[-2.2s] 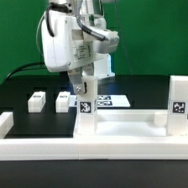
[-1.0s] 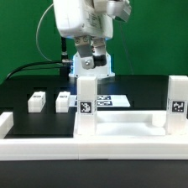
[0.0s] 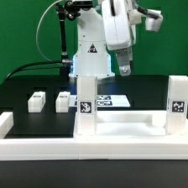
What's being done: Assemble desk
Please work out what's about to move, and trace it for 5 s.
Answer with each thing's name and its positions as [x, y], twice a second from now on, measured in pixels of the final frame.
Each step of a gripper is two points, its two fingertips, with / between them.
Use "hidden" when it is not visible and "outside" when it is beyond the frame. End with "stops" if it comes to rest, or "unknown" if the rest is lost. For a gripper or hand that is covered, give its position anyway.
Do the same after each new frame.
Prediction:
white desk top: [132, 128] [132, 128] [132, 128] [131, 128] [129, 128] [127, 127] [123, 125] [119, 123] [120, 122] [125, 122] [125, 121]
white desk leg: [87, 106] [87, 106] [87, 106] [85, 105] [83, 105] [86, 105] [91, 105] [98, 105] [119, 104] [144, 103] [160, 99]
white desk leg: [177, 105] [177, 105] [177, 105] [176, 105] [174, 105] [171, 103] [168, 99] [164, 94] [156, 91] [146, 87] [130, 84]
gripper: [129, 70]/[127, 74] [119, 96]/[120, 102] [121, 113]/[121, 123] [121, 116]/[121, 120] [121, 118]/[121, 119] [121, 118]/[121, 119] [113, 117]/[114, 117] [97, 116]/[99, 116] [89, 118]/[91, 118] [91, 122]/[94, 122] [91, 124]/[94, 123]

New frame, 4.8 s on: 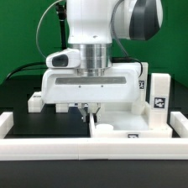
white desk top: [128, 122] [121, 120] [110, 119] [104, 119] [112, 122] [126, 125] [132, 126] [131, 128] stops
white desk leg: [159, 102] [160, 96] [153, 90] [144, 87] [147, 88] [159, 90] [163, 91] [163, 93] stops
white desk leg: [140, 85] [115, 82] [88, 81] [73, 84] [76, 87] [85, 90] [89, 91] [88, 93] stops
gripper: [90, 122]/[92, 122] [92, 125]/[95, 124] [93, 123]/[95, 122] [107, 127]/[107, 126] [106, 127]/[106, 126] [137, 134]/[137, 133] [137, 136]/[136, 134] [138, 140]/[133, 132] [137, 140]/[132, 131] [123, 100]/[122, 95] [100, 77]/[115, 77]

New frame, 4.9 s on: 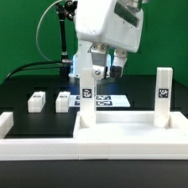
gripper: [101, 77]/[114, 76] [81, 87]/[104, 87] [19, 66]/[53, 68] [20, 68]/[57, 70] [5, 72]/[34, 69] [10, 72]/[35, 71] [27, 80]/[48, 77] [33, 87]/[59, 84] [31, 88]/[55, 85] [29, 89]/[52, 86] [41, 89]/[63, 87]

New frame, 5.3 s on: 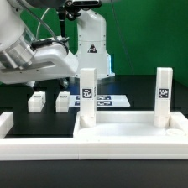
white desk leg: [63, 102] [63, 102] [63, 102] [63, 102] [63, 102] [64, 102] [67, 101] [68, 92] [79, 62] [108, 50] [115, 49]
gripper: [40, 90]/[62, 87] [47, 90]/[67, 88] [47, 92]/[67, 90] [51, 99]/[71, 98] [52, 101]/[72, 100] [56, 101]/[68, 101] [57, 101]/[66, 101] [56, 95]/[65, 95] [71, 55]/[81, 53] [96, 39]/[107, 37] [108, 31]/[121, 28]

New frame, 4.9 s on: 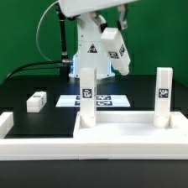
white desk leg: [116, 50] [114, 44] [145, 48] [168, 47] [180, 65] [183, 79] [177, 85] [176, 92] [178, 97] [180, 100] [180, 101]
gripper: [105, 34]/[118, 32] [109, 19]/[123, 17] [139, 19]/[155, 16] [165, 19]/[182, 16] [175, 35]/outside [181, 41]/outside [172, 57]/outside [171, 63]/outside [174, 68]/outside [177, 72]/outside [176, 72]/outside

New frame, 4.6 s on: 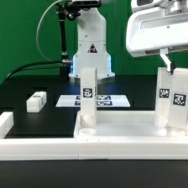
gripper: [178, 73]/outside [176, 72]/outside [167, 73]/outside [165, 74]/outside [165, 74]/outside [170, 65]/outside [151, 62]/outside [172, 60]/outside [176, 78]/outside [177, 82]/outside [176, 83]/outside

